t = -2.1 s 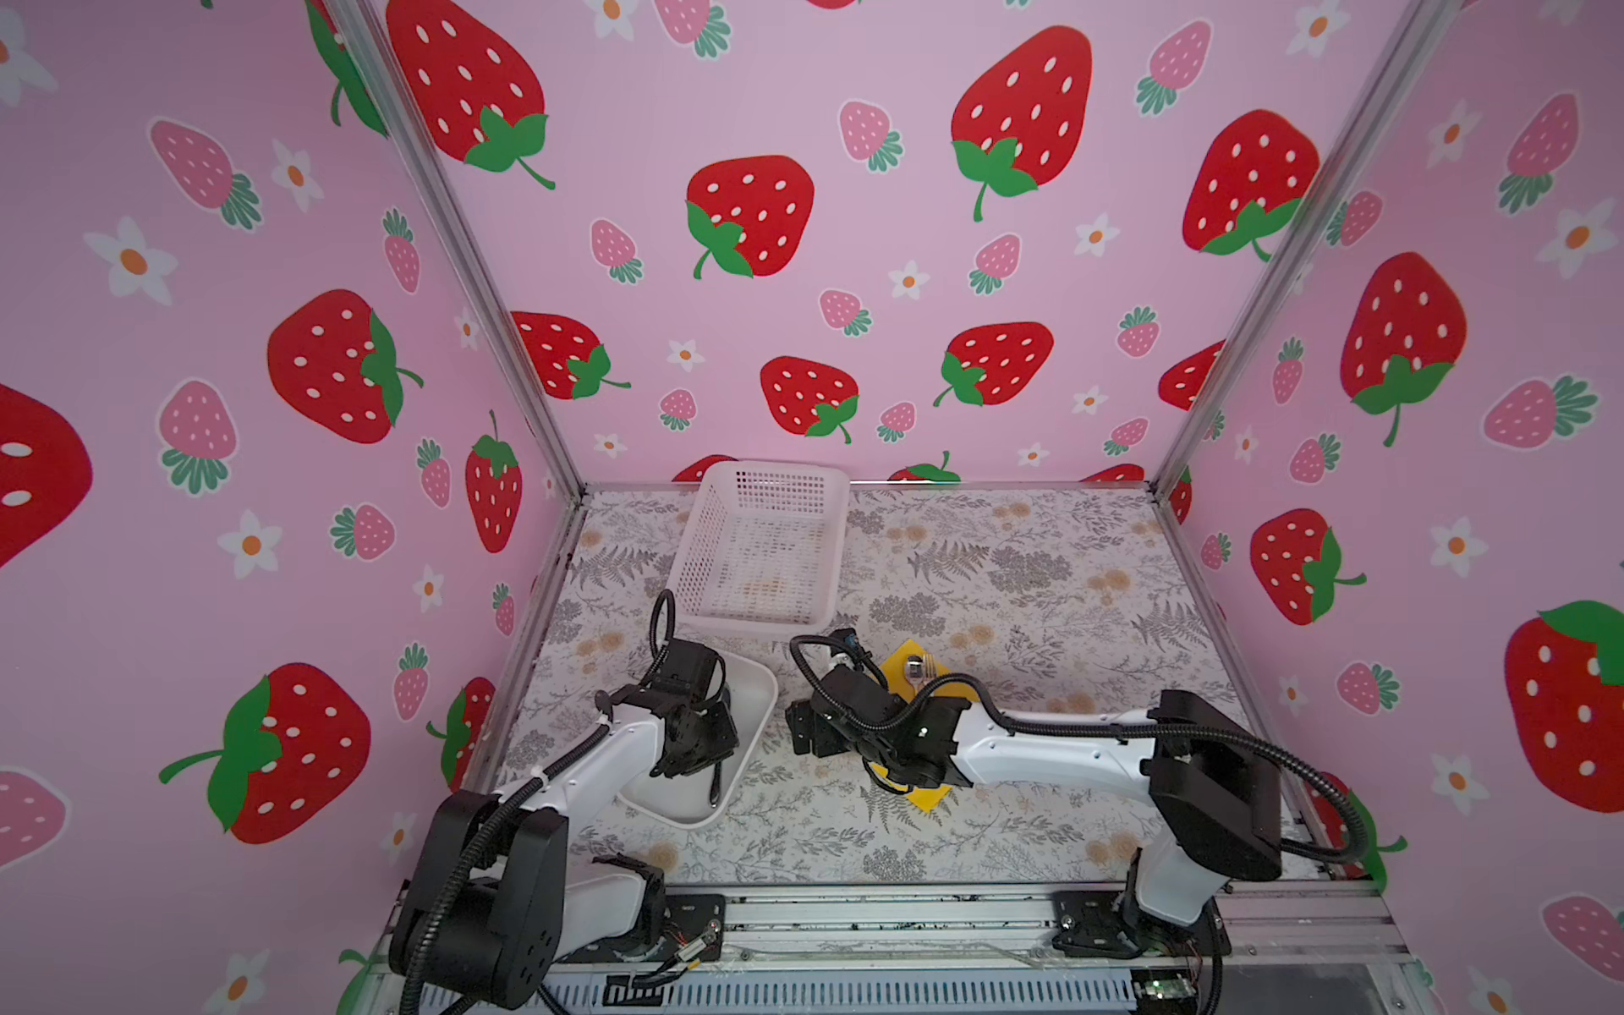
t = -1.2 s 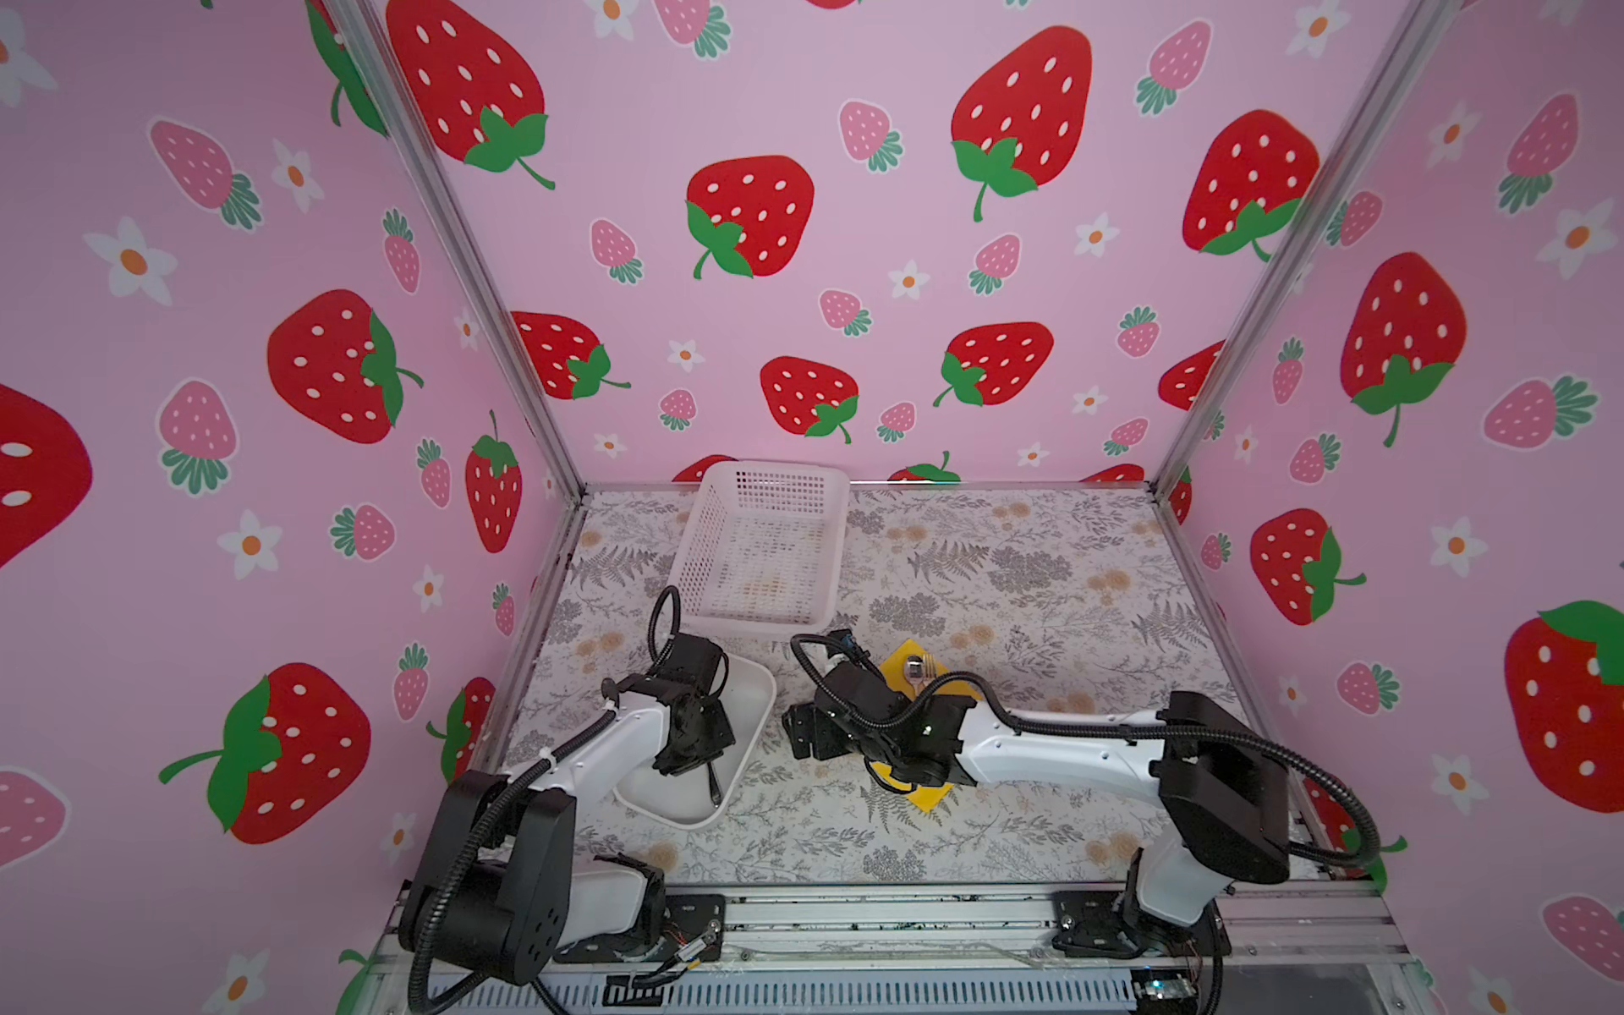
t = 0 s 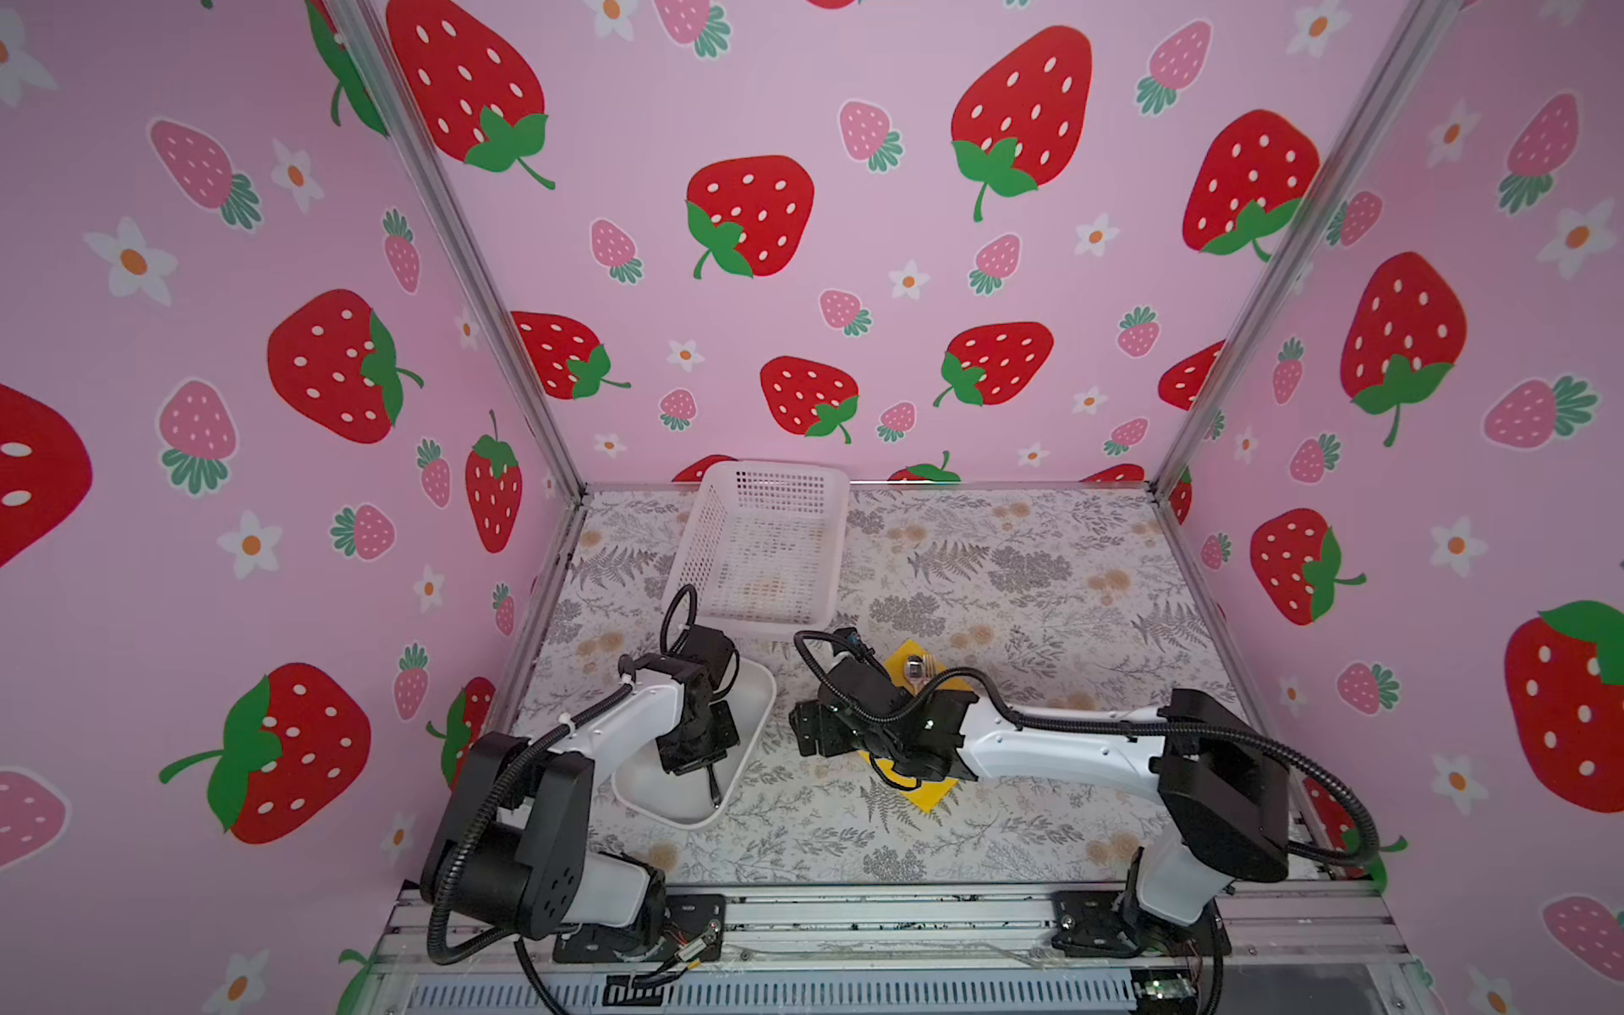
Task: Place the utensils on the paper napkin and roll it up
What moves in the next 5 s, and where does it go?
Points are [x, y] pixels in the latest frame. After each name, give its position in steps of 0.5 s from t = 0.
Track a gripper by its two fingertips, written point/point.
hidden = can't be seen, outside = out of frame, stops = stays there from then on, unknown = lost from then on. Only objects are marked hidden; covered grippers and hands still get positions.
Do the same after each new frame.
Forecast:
metal knife: [705, 746] [708, 746] [706, 733] [717, 714] [731, 692] [784, 692] [848, 697] [890, 702] [899, 705] stops
robot's left gripper: [709, 760]/[717, 756] [713, 760]/[717, 758] [710, 756]/[714, 754] [702, 733]/[706, 731] [726, 700]/[730, 698] [822, 703]/[826, 702] [875, 709]/[879, 709] [891, 716]/[895, 715] [899, 716]/[902, 715] stops
robot's right gripper: [791, 714]/[843, 708] [792, 713]/[844, 707] [793, 711]/[845, 706] [811, 703]/[863, 701] [868, 686]/[917, 694] [910, 687]/[956, 702] [943, 694]/[989, 713] [944, 705]/[991, 723] stops

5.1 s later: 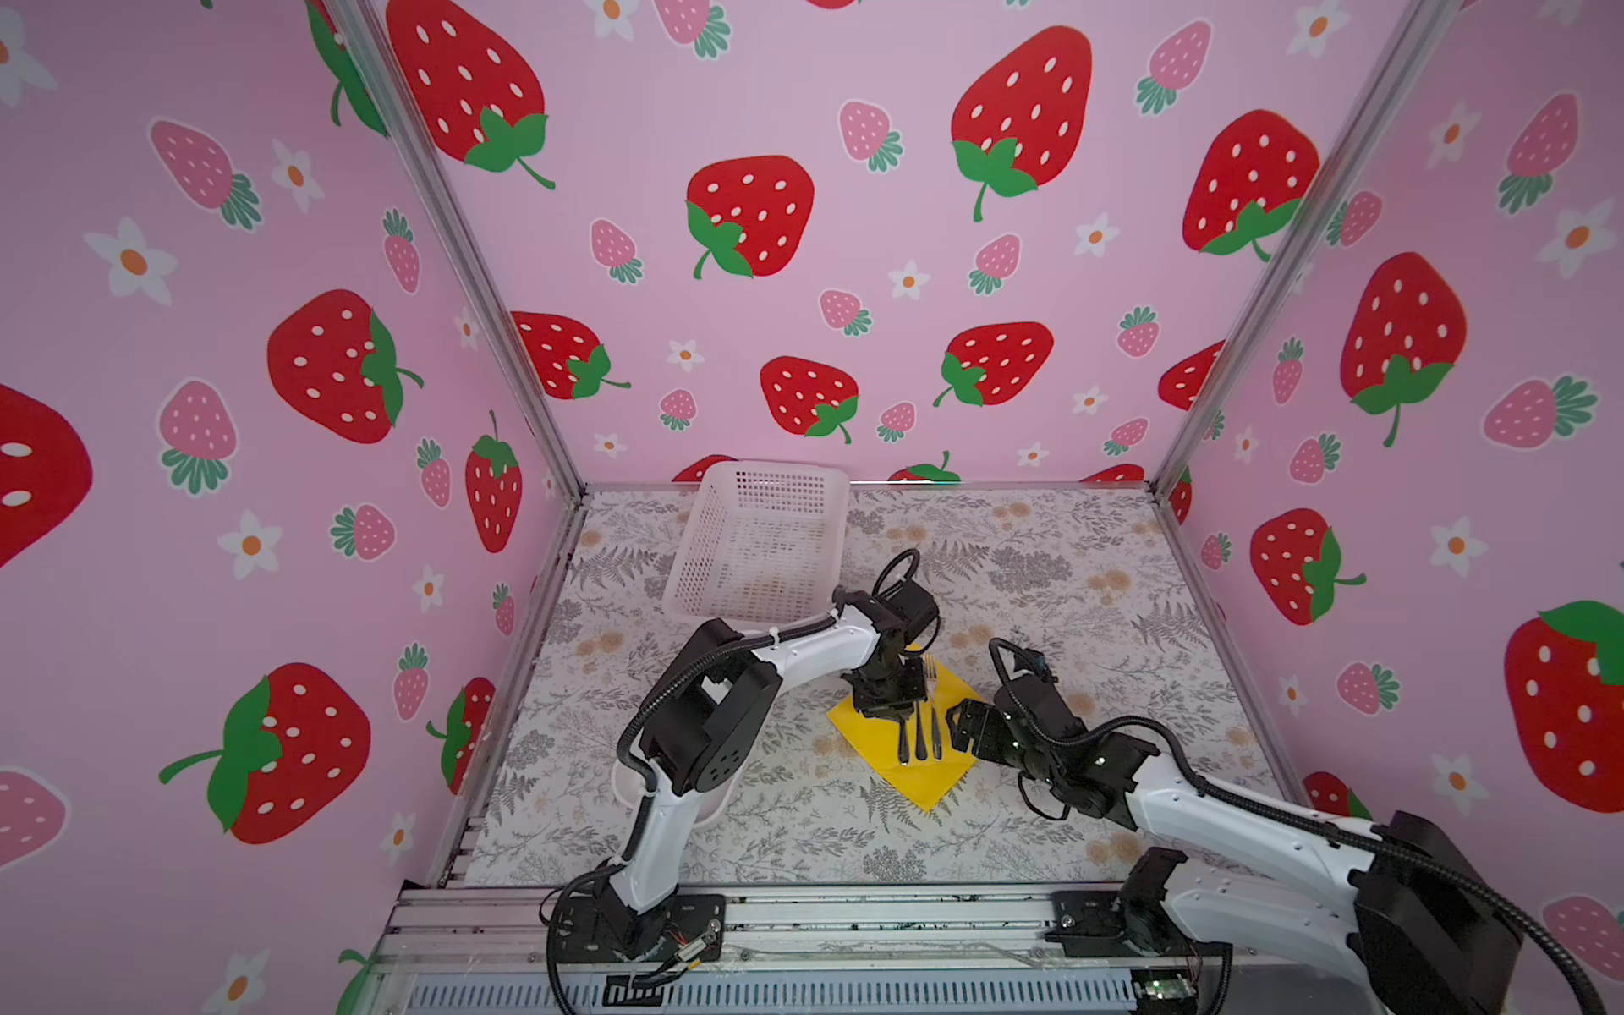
robot's left gripper: [901, 715]/[908, 713] [903, 714]/[904, 714] [900, 699]/[908, 697] [859, 713]/[875, 712] [827, 712]/[850, 715] [821, 732]/[848, 746] [848, 745]/[878, 778] [845, 737]/[875, 776] [852, 761]/[875, 798] [861, 762]/[883, 802] [883, 762]/[903, 806]
robot's right gripper: [949, 710]/[995, 728] [949, 710]/[995, 728] [951, 709]/[992, 726] [942, 739]/[971, 754] [921, 780]/[955, 794] [923, 787]/[955, 803] [924, 788]/[956, 806] [924, 785]/[955, 803] [918, 784]/[946, 803] [924, 768]/[946, 791] [926, 745]/[943, 769]

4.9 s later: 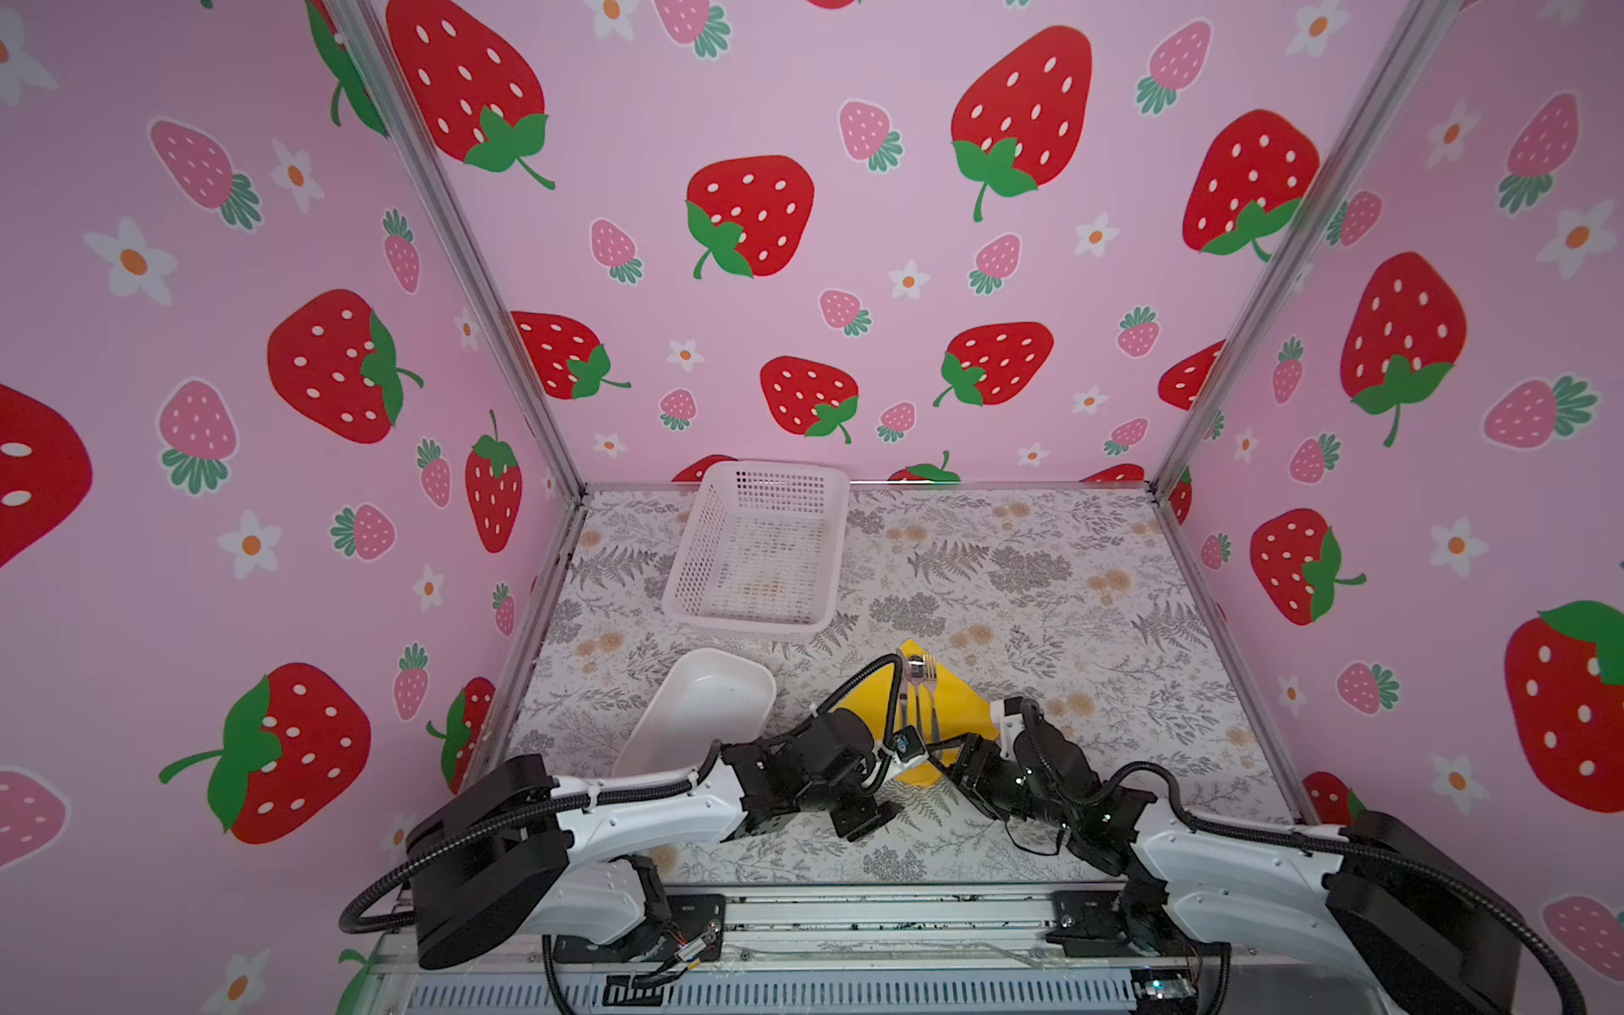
robot's left gripper: [882, 763]/[901, 807] [893, 746]/[914, 786] [905, 737]/[919, 757] [908, 728]/[914, 735] [908, 729]/[911, 733] [907, 729]/[910, 732] [902, 714]/[917, 730] [895, 748]/[906, 754] [882, 758]/[892, 761] [869, 760]/[878, 763] [906, 745]/[912, 747]

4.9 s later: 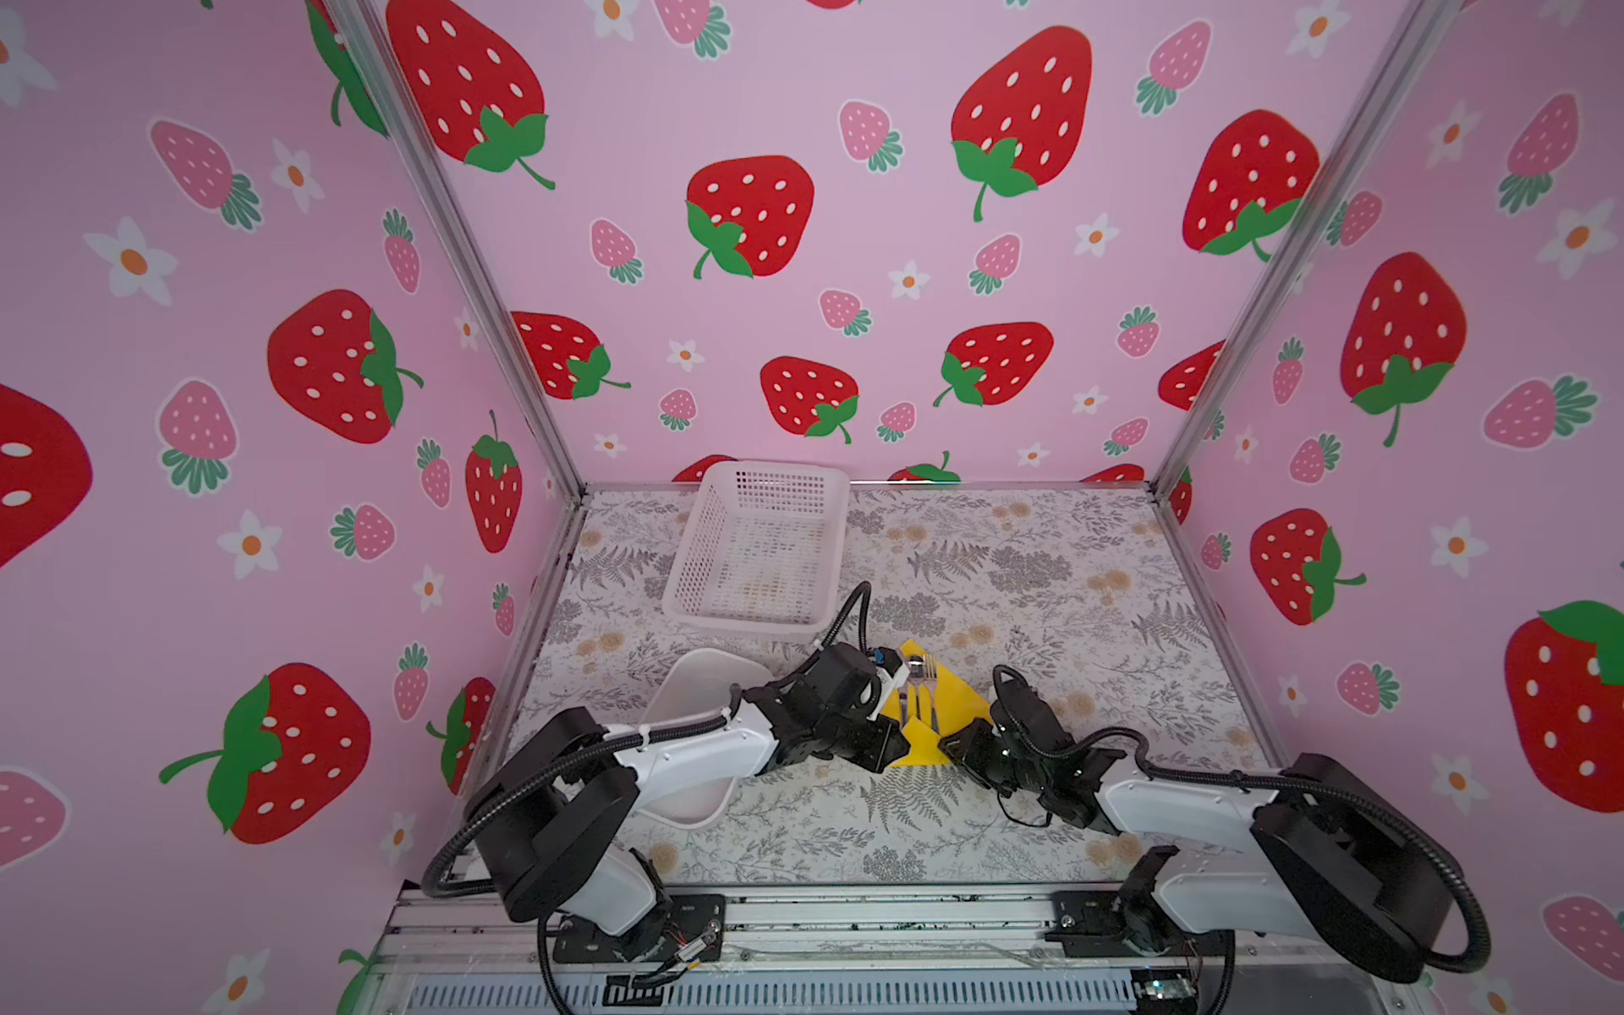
robot's left gripper: [902, 745]/[907, 746] [886, 760]/[892, 761] [883, 748]/[892, 750] [926, 750]/[933, 751] [921, 758]/[927, 759] [923, 752]/[930, 754] [945, 740]/[945, 740] stops
robot's right gripper: [939, 740]/[945, 747] [941, 741]/[947, 748] [942, 741]/[948, 748] [941, 740]/[948, 748] [951, 734]/[957, 741] [954, 739]/[961, 746] [954, 739]/[961, 746] [955, 740]/[963, 747] [957, 741]/[964, 748] [984, 713]/[1000, 730] [973, 718]/[988, 736]

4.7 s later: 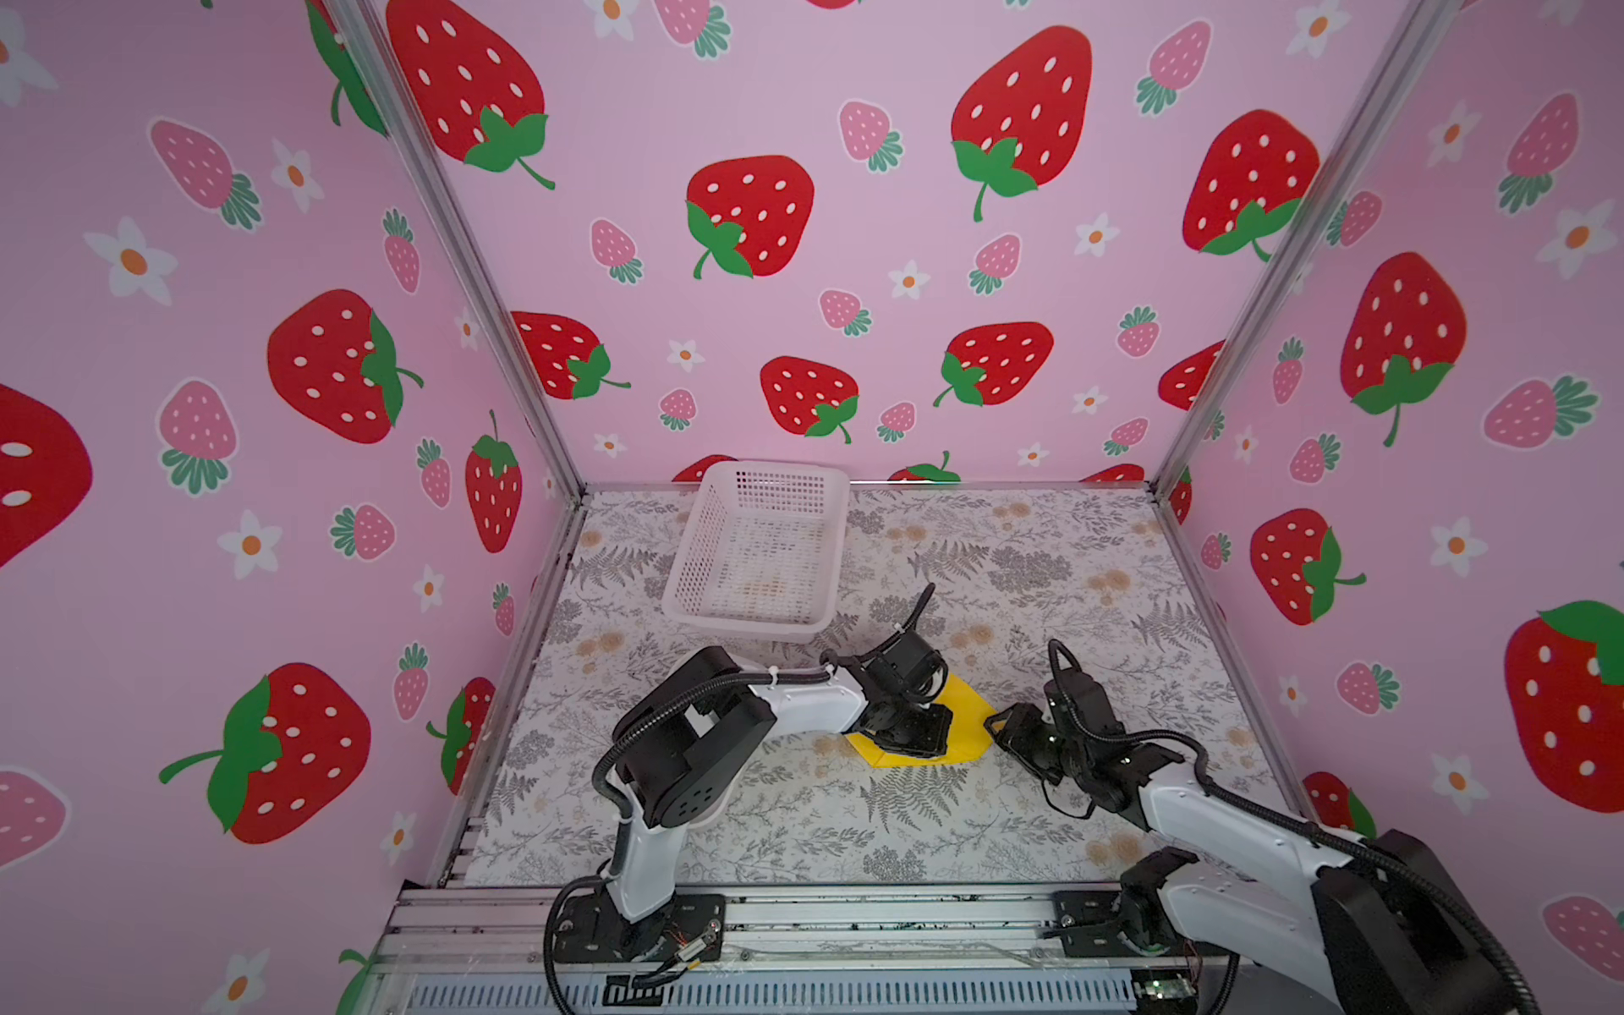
robot's left gripper: [943, 746]/[943, 746] [943, 746]/[943, 746] [943, 746]/[943, 746] [944, 746]/[944, 746] [944, 746]/[944, 746] [944, 746]/[944, 746] [944, 746]/[944, 746] [944, 746]/[944, 746] [944, 745]/[944, 745] [932, 723]/[932, 723] [889, 700]/[909, 695]
robot's right gripper: [984, 719]/[1000, 736] [967, 710]/[982, 730] [967, 692]/[980, 716] [948, 674]/[962, 690] [953, 713]/[965, 723] [962, 706]/[972, 721] [967, 718]/[975, 736] [964, 710]/[969, 719] [955, 704]/[959, 710] [935, 704]/[943, 713] [913, 707]/[928, 719]

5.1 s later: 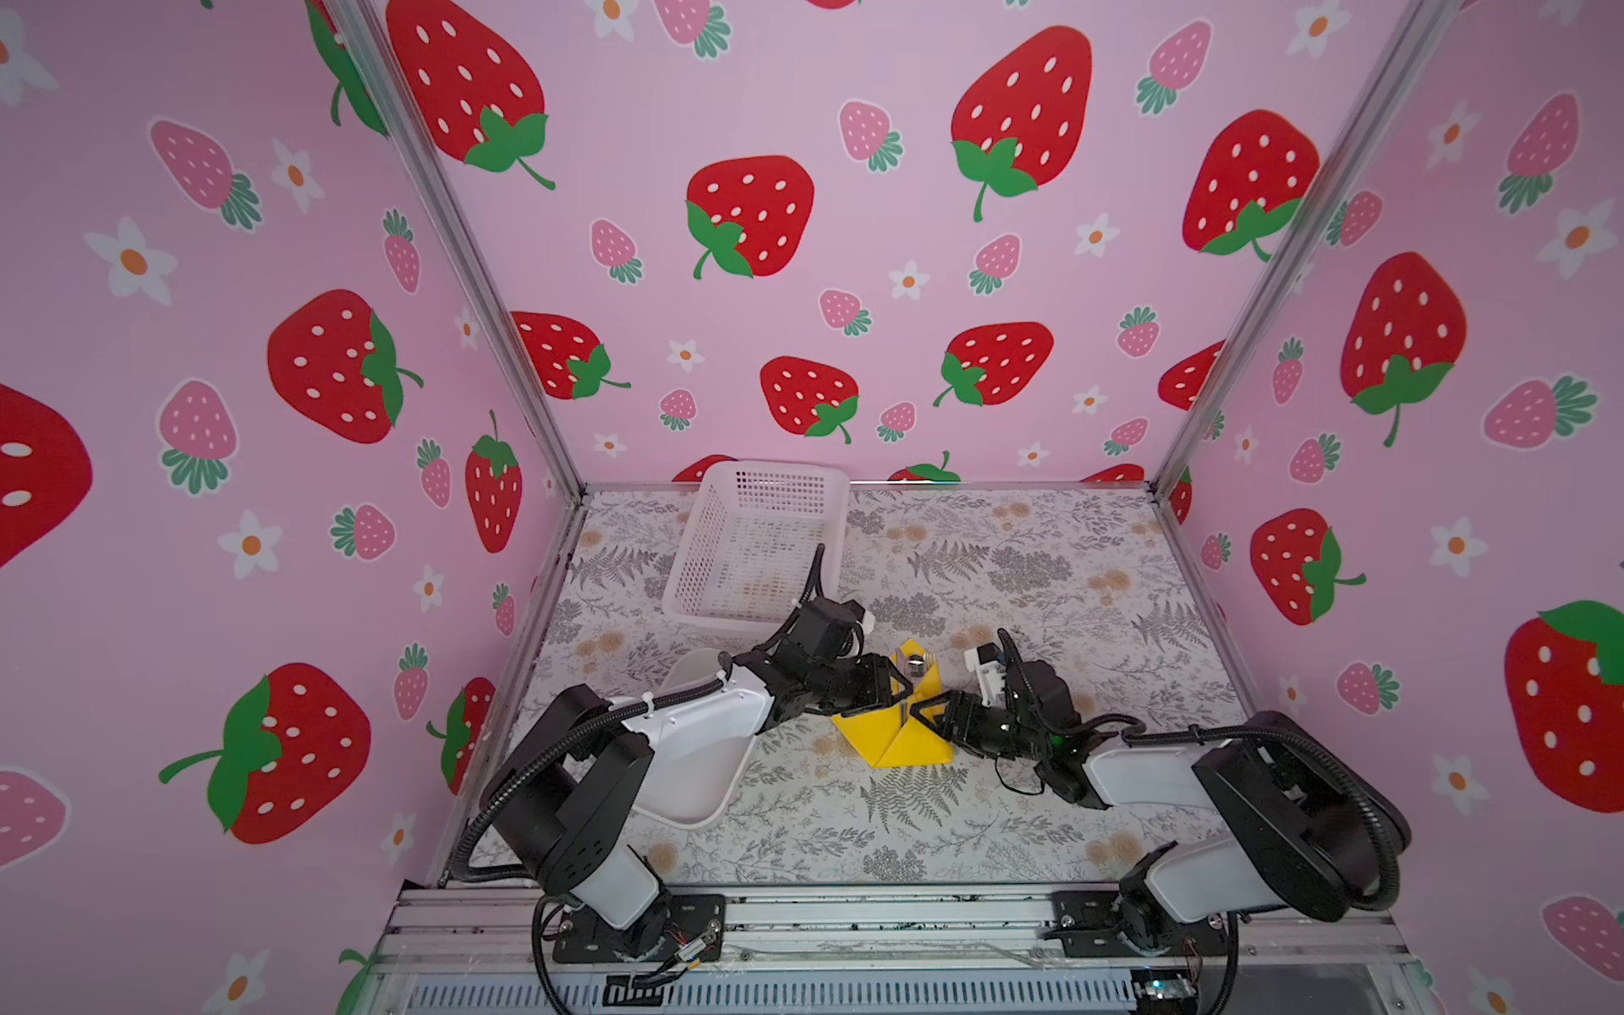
robot's left gripper: [888, 695]/[910, 688] [894, 707]/[917, 695] [902, 707]/[920, 696] [911, 704]/[914, 701] [913, 700]/[913, 700] [908, 701]/[911, 700] [898, 707]/[913, 698] [900, 705]/[902, 704] [895, 712]/[895, 712] stops
robot's right gripper: [911, 708]/[927, 720] [910, 710]/[926, 722] [909, 712]/[925, 723] [910, 713]/[926, 724] [919, 713]/[935, 724] [930, 730]/[939, 736] [928, 732]/[937, 738] [928, 731]/[937, 738] [946, 728]/[953, 733] [933, 748]/[938, 751] [923, 753]/[929, 756]

